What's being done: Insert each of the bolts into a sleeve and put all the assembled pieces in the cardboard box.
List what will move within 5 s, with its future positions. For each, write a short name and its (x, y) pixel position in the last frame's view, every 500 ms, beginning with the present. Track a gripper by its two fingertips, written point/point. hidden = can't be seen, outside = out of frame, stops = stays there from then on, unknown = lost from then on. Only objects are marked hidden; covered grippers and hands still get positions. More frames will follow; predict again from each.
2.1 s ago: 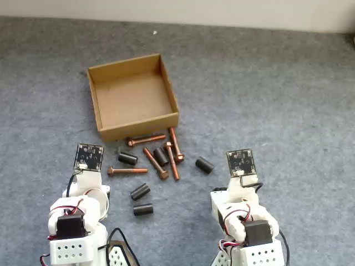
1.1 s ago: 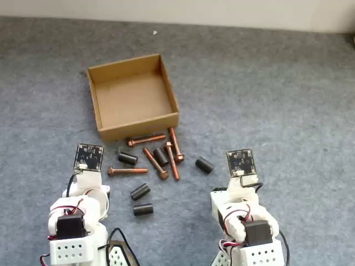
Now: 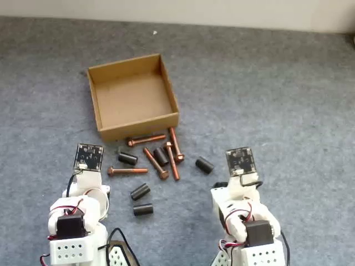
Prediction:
left gripper: (89, 187)/(95, 187) (89, 187)/(95, 187) (89, 187)/(95, 187) (89, 187)/(95, 187) (88, 183)/(95, 183) (95, 175)/(102, 176) (114, 161)/(120, 163) (156, 141)/(168, 145) (160, 144)/(177, 150) (158, 145)/(176, 150) (157, 145)/(171, 150)
right gripper: (220, 183)/(229, 182) (216, 167)/(230, 163) (201, 167)/(216, 158) (202, 168)/(214, 160) (216, 166)/(227, 161) (230, 162)/(241, 160) (243, 158)/(254, 157) (251, 155)/(262, 155) (260, 155)/(271, 156) (263, 155)/(274, 157) (263, 155)/(274, 157)

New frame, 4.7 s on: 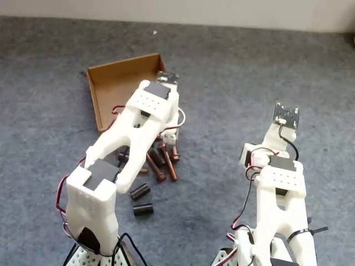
black sleeve: hidden hidden hidden hidden hidden hidden hidden (184, 148) (172, 159) (175, 160) (176, 160)
copper bolt: (169, 162) (169, 162) (169, 162) (170, 163) (173, 164) (179, 163) (163, 143) (149, 127) (146, 126) (156, 130) (166, 136)
copper bolt: (174, 145) (174, 145) (176, 144) (177, 144) (179, 144) (183, 142) stops
left gripper: (155, 144)/(172, 149) (158, 146)/(171, 151) (160, 147)/(171, 151) (163, 149)/(172, 151) (167, 150)/(175, 151) (175, 147)/(184, 149) (153, 125)/(166, 127) (135, 108)/(151, 110) (131, 108)/(147, 111) (142, 111)/(158, 115) (154, 116)/(170, 122)
right gripper: (263, 155)/(274, 157) (263, 155)/(274, 157) (263, 155)/(274, 157) (263, 155)/(274, 157) (263, 155)/(274, 157) (263, 155)/(274, 157) (217, 153)/(229, 149) (177, 154)/(190, 145) (165, 163)/(178, 154) (168, 162)/(181, 154) (168, 160)/(180, 152)

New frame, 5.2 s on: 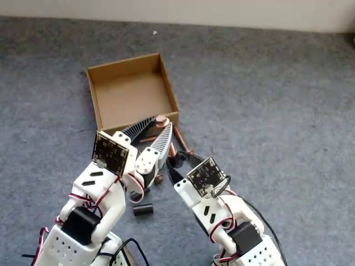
black sleeve: (176, 160) (178, 162) (179, 161) (183, 158) (189, 155) (200, 151) (186, 129) (165, 100) hidden hidden hidden
copper bolt: (168, 137) (170, 141) (175, 146) (184, 156) (190, 156) (201, 152) (186, 129) (166, 100) hidden hidden hidden
left gripper: (156, 116)/(171, 122) (160, 120)/(174, 126) (161, 128)/(178, 137) (163, 144)/(185, 158) (143, 147)/(164, 159) (101, 145)/(113, 148) (80, 145)/(91, 144) (77, 145)/(88, 144) stops
right gripper: (168, 160)/(180, 152) (169, 162)/(182, 154) (171, 162)/(184, 153) (175, 158)/(188, 150) (181, 155)/(194, 147) (191, 149)/(205, 143) (177, 129)/(192, 122) (157, 101)/(171, 94) (154, 110)/(169, 102) (155, 128)/(171, 119) (154, 143)/(171, 133)

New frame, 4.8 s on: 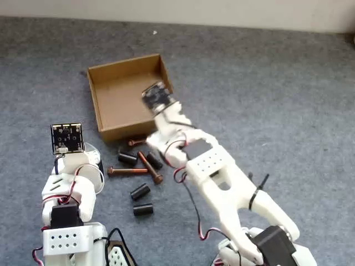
left gripper: (77, 145)/(88, 144) (75, 145)/(86, 143) (73, 145)/(83, 143) (72, 145)/(82, 143) (72, 145)/(82, 143) (72, 145)/(82, 143) (79, 145)/(92, 143) (93, 148)/(112, 146) (101, 159)/(121, 155) (107, 173)/(125, 162) (111, 179)/(126, 163)
right gripper: (155, 140)/(172, 130) (153, 149)/(169, 139) (151, 158)/(165, 148) (150, 163)/(162, 154) (151, 163)/(161, 156) (173, 149)/(183, 143) (202, 142)/(213, 138) (212, 137)/(224, 135) (211, 136)/(223, 134) (212, 140)/(224, 138) (212, 142)/(224, 140)

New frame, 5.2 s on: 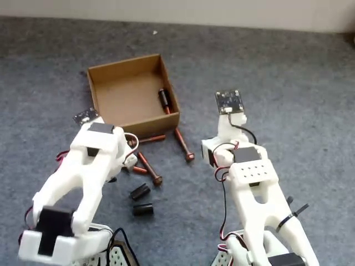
black sleeve: hidden hidden hidden hidden hidden (215, 141) (206, 146) (196, 151) (183, 160) (178, 164) (178, 165)
copper bolt: (127, 167) (127, 167) (125, 168) (121, 176) (115, 169) (111, 152) (121, 137) (139, 132) (155, 137) (165, 139) (164, 140)
left gripper: (111, 179)/(125, 162) (108, 171)/(122, 158) (109, 172)/(120, 159) (110, 171)/(118, 164) (104, 162)/(113, 157) (98, 143)/(110, 139) (108, 130)/(120, 125) (125, 127)/(138, 121) (140, 130)/(155, 126) (150, 132)/(165, 129) (149, 133)/(165, 130)
right gripper: (212, 142)/(224, 140) (212, 142)/(224, 140) (212, 142)/(224, 140) (212, 142)/(224, 140) (212, 142)/(224, 140) (210, 143)/(222, 141) (198, 147)/(213, 143) (188, 152)/(203, 146) (174, 161)/(188, 152) (169, 164)/(183, 155) (169, 165)/(183, 155)

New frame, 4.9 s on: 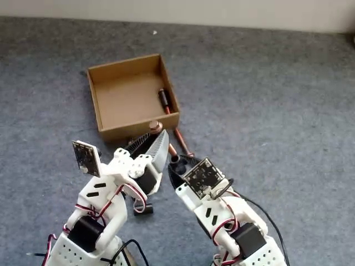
black sleeve: (178, 165) (178, 165) (178, 166) (180, 167) (183, 166) (186, 167) (190, 161) (187, 142) (160, 112) (146, 98) (152, 99)
copper bolt: (165, 140) (161, 143) (162, 144) (171, 151) (179, 163) (187, 168) (191, 162) (189, 143) (161, 112) (148, 99) (153, 100)
left gripper: (150, 132)/(165, 130) (146, 135)/(161, 132) (148, 136)/(163, 132) (157, 142)/(172, 141) (165, 154)/(180, 154) (160, 150)/(177, 151) (111, 146)/(118, 142) (109, 155)/(115, 152) (109, 155)/(115, 152) (109, 155)/(115, 152) (104, 154)/(109, 152)
right gripper: (169, 165)/(183, 155) (170, 165)/(183, 156) (170, 166)/(183, 156) (171, 167)/(183, 156) (175, 166)/(185, 155) (177, 167)/(187, 155) (181, 158)/(196, 148) (177, 140)/(194, 130) (152, 111)/(166, 104) (139, 100)/(154, 92) (150, 103)/(168, 96)

